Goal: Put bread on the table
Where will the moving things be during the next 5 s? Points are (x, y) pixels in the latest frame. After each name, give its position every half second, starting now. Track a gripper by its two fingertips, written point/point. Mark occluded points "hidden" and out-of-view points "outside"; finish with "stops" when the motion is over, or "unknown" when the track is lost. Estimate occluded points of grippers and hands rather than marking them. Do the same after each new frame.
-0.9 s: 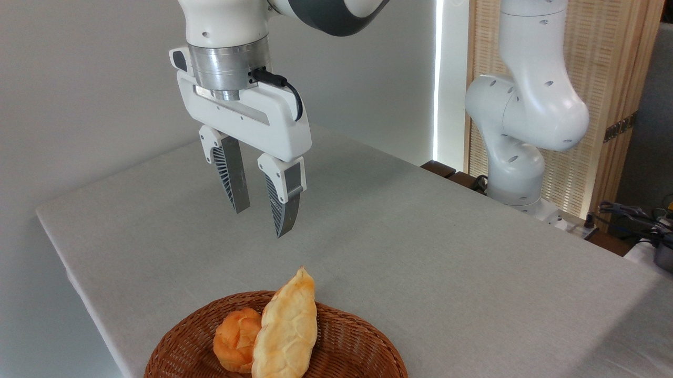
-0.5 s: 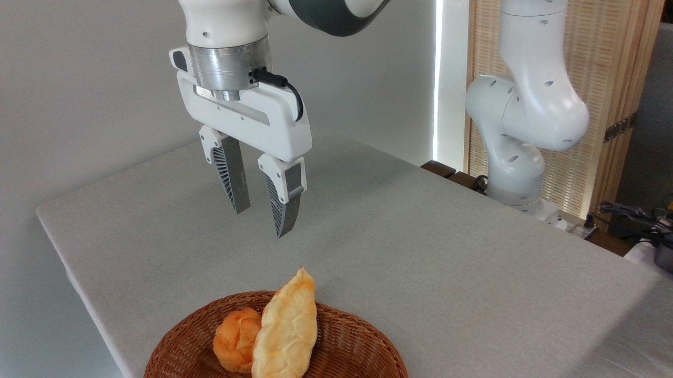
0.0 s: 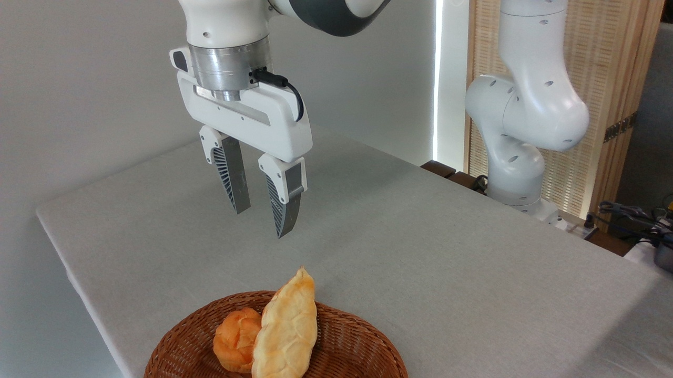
long pale braided bread: (285, 333) (285, 333) (285, 333) (285, 336) (285, 339) (286, 340) (280, 331) (278, 275) (297, 237) (314, 238) (311, 238)
robot gripper: (243, 211)/(282, 236) (243, 214)/(283, 239) (247, 295)/(297, 322) (253, 311)/(297, 337) (260, 328)/(298, 352) (262, 332)/(297, 354) (260, 323)/(285, 344) (261, 258)/(282, 277) (280, 223)/(300, 240) (282, 227)/(309, 242) (268, 223)/(303, 242)

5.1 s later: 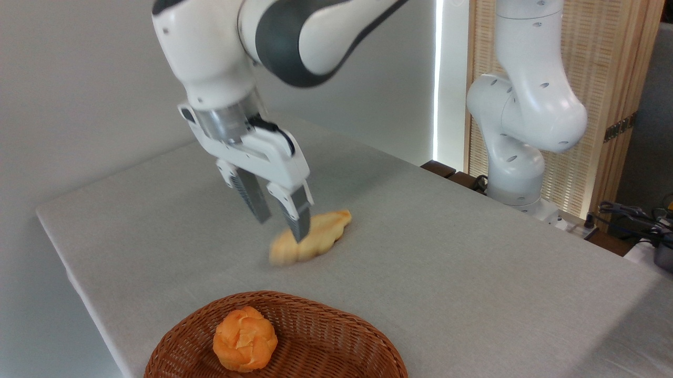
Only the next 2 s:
robot gripper: (264, 222)/(301, 242) (231, 209)/(273, 230) stops

